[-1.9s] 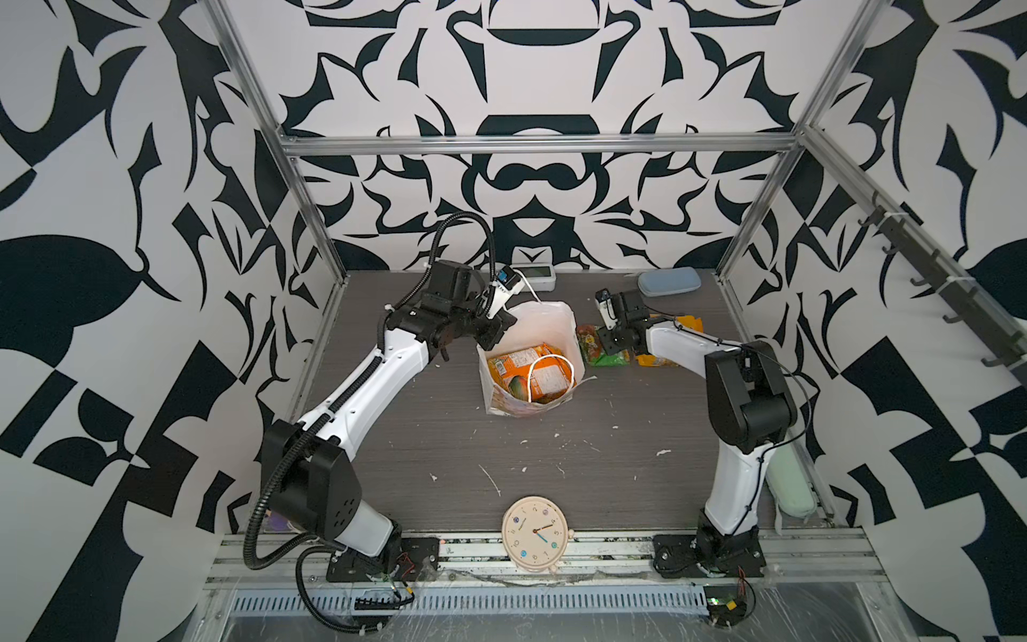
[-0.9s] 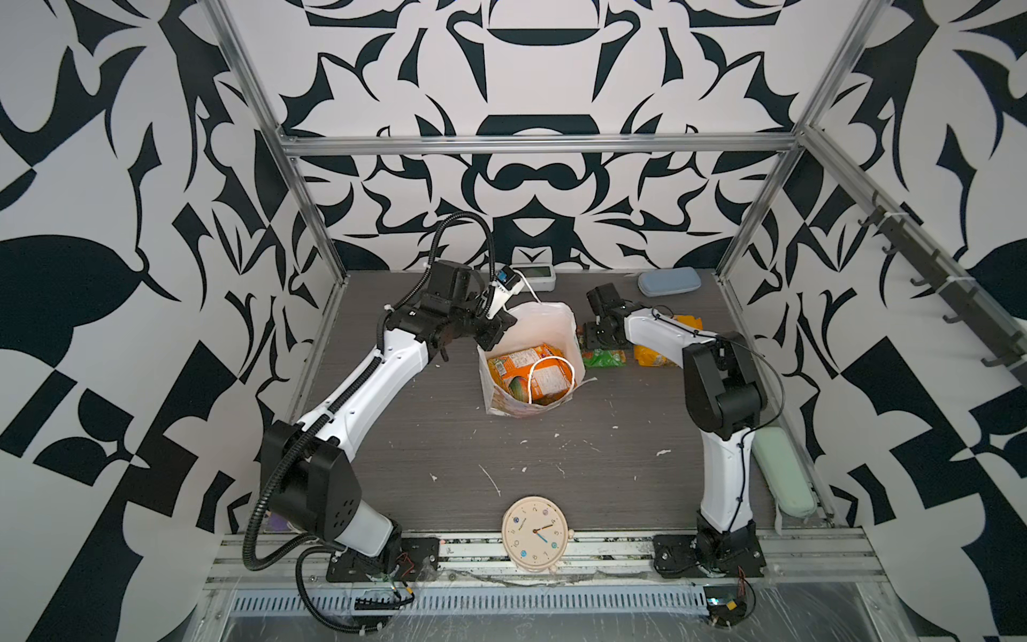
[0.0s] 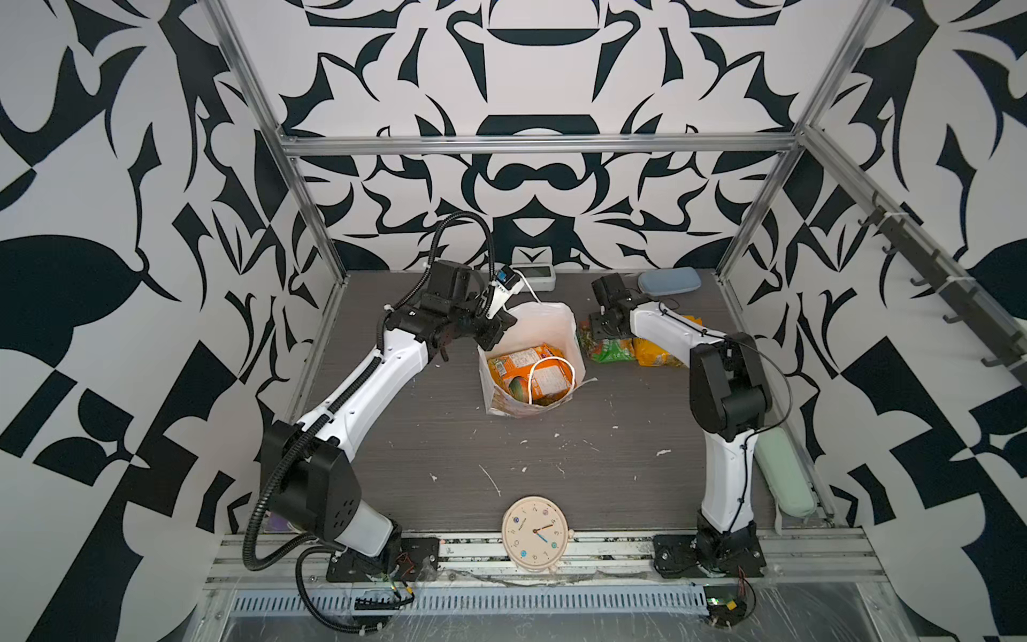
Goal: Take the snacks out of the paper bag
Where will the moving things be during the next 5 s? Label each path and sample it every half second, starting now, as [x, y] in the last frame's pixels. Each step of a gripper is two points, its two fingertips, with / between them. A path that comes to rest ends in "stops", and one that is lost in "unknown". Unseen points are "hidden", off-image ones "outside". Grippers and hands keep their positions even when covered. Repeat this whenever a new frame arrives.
white paper bag: [530, 360] [530, 360] [530, 360] [530, 360] [531, 361] [533, 363] [531, 363] [517, 347] stops
orange snack packet: [530, 371] [530, 371] [530, 371] [530, 371] [531, 373] [534, 377] [533, 375] [523, 349] stops
robot's left gripper: [514, 320]/[515, 321] [514, 320]/[515, 321] [515, 320]/[516, 321] [515, 320]/[516, 321] [515, 320]/[516, 321] [515, 321]/[516, 322] [515, 326]/[515, 327] [481, 306]/[482, 306] [498, 313]/[499, 314] [508, 317]/[509, 318] [514, 320]/[515, 321]
robot's right gripper: [596, 330]/[620, 328] [575, 326]/[597, 324] [586, 333]/[605, 331] [593, 329]/[614, 329] [578, 279]/[589, 278] [533, 339]/[536, 337] [536, 339]/[538, 339] [505, 299]/[506, 299] [525, 300]/[536, 296] [531, 338]/[543, 336] [521, 342]/[542, 345]

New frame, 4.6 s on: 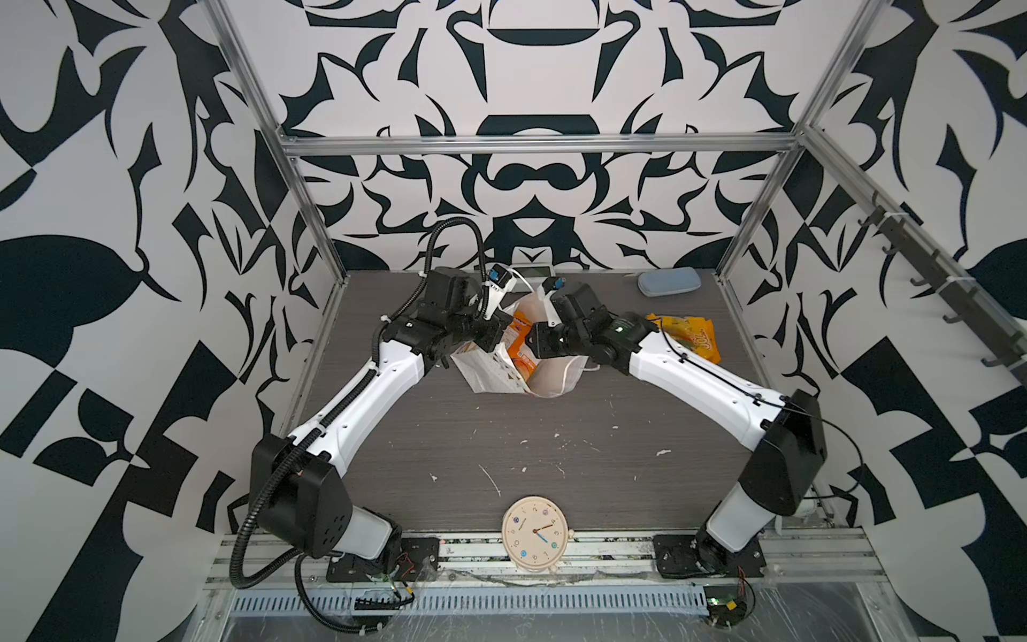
orange snack packet: [523, 342] [523, 344] [522, 345] hidden hidden [524, 329] [535, 329] [540, 324] [541, 323] [542, 324] [592, 315]
robot's right gripper: [525, 340]/[538, 339] [523, 345]/[546, 351] [514, 355]/[539, 363] [499, 344]/[530, 362] [496, 338]/[505, 345] [511, 344]/[519, 348] [530, 344]/[535, 347] [543, 337]/[547, 338] [547, 330]/[550, 331] [540, 333]/[543, 333] [581, 322]/[584, 322]

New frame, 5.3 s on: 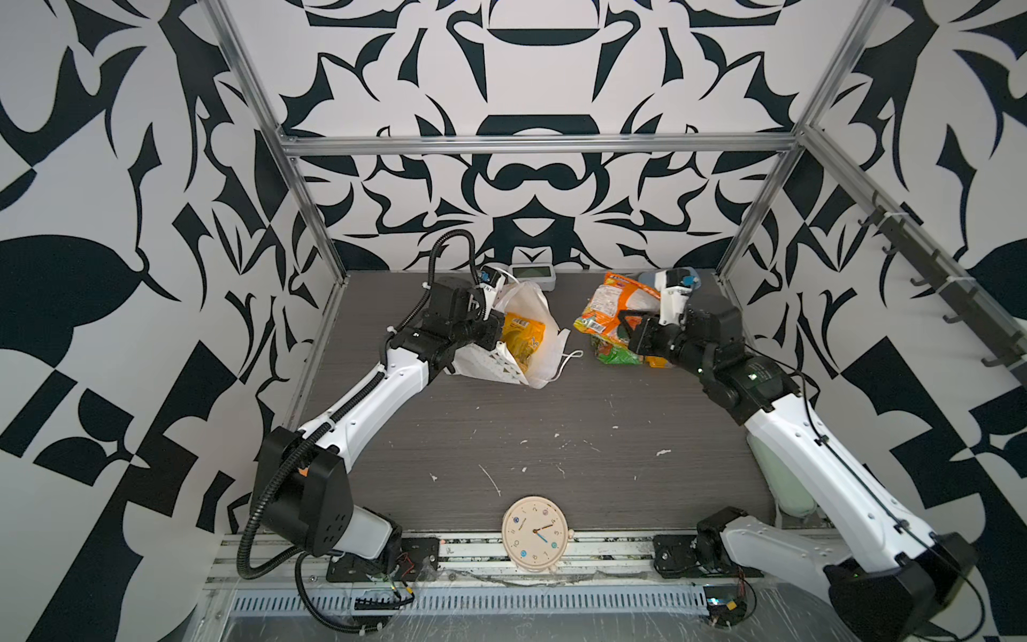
orange snack packet: [618, 310] [613, 322] [591, 332] [592, 332] [589, 331] [587, 332] [589, 332] [589, 335] [588, 334] [584, 332] [577, 332]
robot's right gripper: [621, 318]/[624, 319] [613, 327]/[615, 327] [584, 335]/[586, 335] [583, 332]/[590, 332] [586, 318]/[602, 317] [587, 306]/[606, 304] [580, 304]/[598, 302] [568, 303]/[580, 302] [590, 321]/[608, 322] [588, 333]/[589, 333] [576, 336]/[577, 336]

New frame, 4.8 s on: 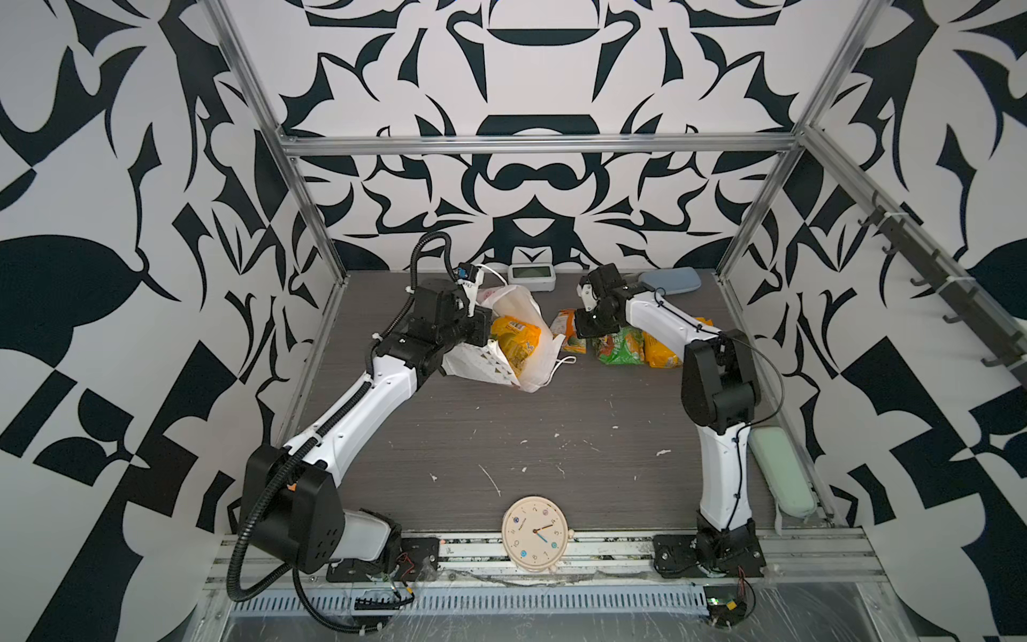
green snack packet: [619, 343] [619, 343] [634, 345] [645, 347] [644, 347] [644, 347] hidden hidden [644, 347] stops
yellow snack pouch: [679, 342] [679, 342] [692, 343] [702, 343] stops
robot's right gripper: [579, 333]/[579, 332] [583, 338]/[584, 338] [596, 340]/[596, 340] [612, 343]/[614, 343] [602, 314]/[619, 311] [544, 313]/[557, 312] [519, 346]/[538, 351] [507, 346]/[532, 362] [505, 346]/[524, 365] [502, 342]/[502, 343] [510, 333]/[510, 334]

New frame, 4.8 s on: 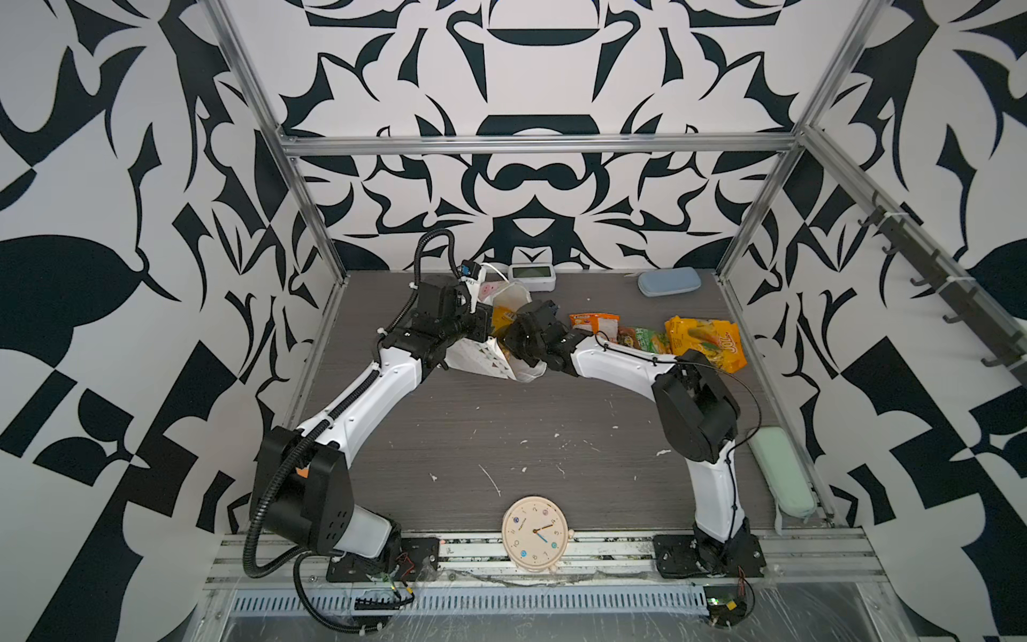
white paper bag: [497, 334] [496, 329] [493, 320] [485, 311] [457, 305] stops
yellow snack pouch: [505, 334] [512, 319] [559, 275] [610, 249] [651, 338] [668, 380] [690, 396] [702, 399] stops
robot's left gripper: [491, 309]/[492, 309] [485, 300]/[486, 300] [481, 289]/[482, 289] [463, 282]/[464, 282] [422, 292]/[423, 292] stops
robot's right gripper: [505, 339]/[506, 339] [513, 319]/[514, 320] [543, 277]/[543, 277] [629, 231]/[630, 231] [657, 344]/[658, 344] [681, 370]/[681, 371] [704, 396]/[705, 397] [734, 396]/[735, 397] [729, 391]/[729, 392] [737, 379]/[740, 402] [719, 376]/[732, 398]

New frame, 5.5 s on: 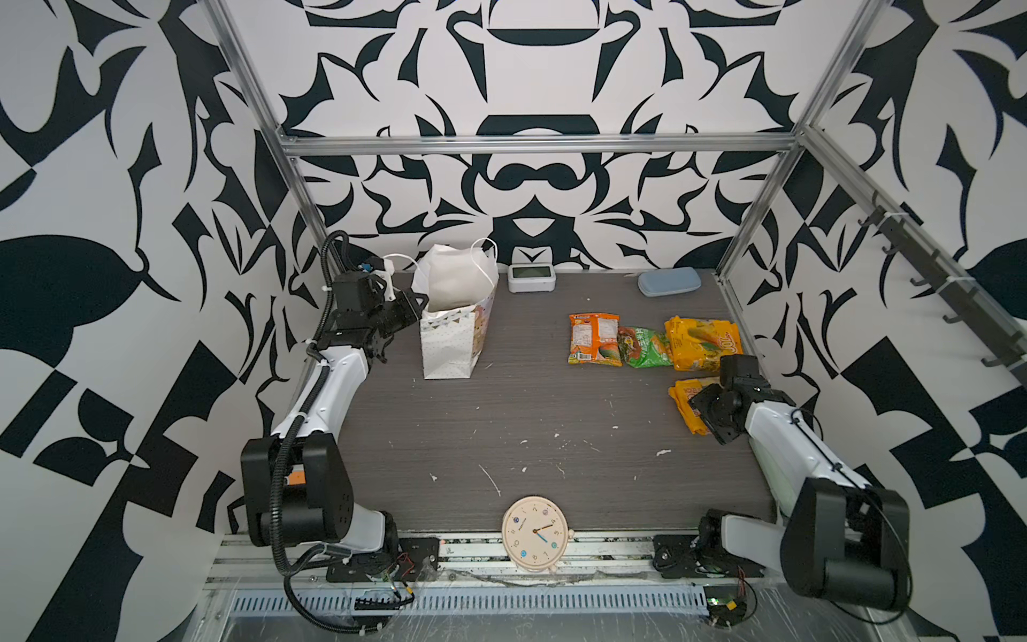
white paper bag: [456, 308] [456, 308] [459, 308] [476, 306] [491, 310] [507, 317] [522, 327] [534, 338] [544, 350] [556, 363] [563, 371]
yellow-green snack packet: hidden hidden hidden hidden hidden [509, 335] [523, 341] [532, 347] [538, 353] [545, 359] [550, 363]
robot's left gripper: [427, 298]/[428, 298] [427, 298]/[428, 298] [428, 294]/[429, 294] [449, 288]/[449, 288] [473, 287]/[474, 286] [482, 298]/[483, 298] [514, 306]/[515, 307] [533, 322]/[534, 322] [544, 335]/[545, 336] [551, 349]/[552, 350] [554, 345]/[555, 346]
robot's right gripper: [695, 406]/[713, 428] [693, 398]/[708, 416] [684, 305]/[700, 317] [560, 305]/[572, 308] [539, 312]/[547, 315] [593, 305]/[608, 307] [556, 275]/[563, 275] [555, 341]/[558, 341] [557, 367]/[560, 367] [580, 351]/[587, 352] [570, 354]/[574, 354]

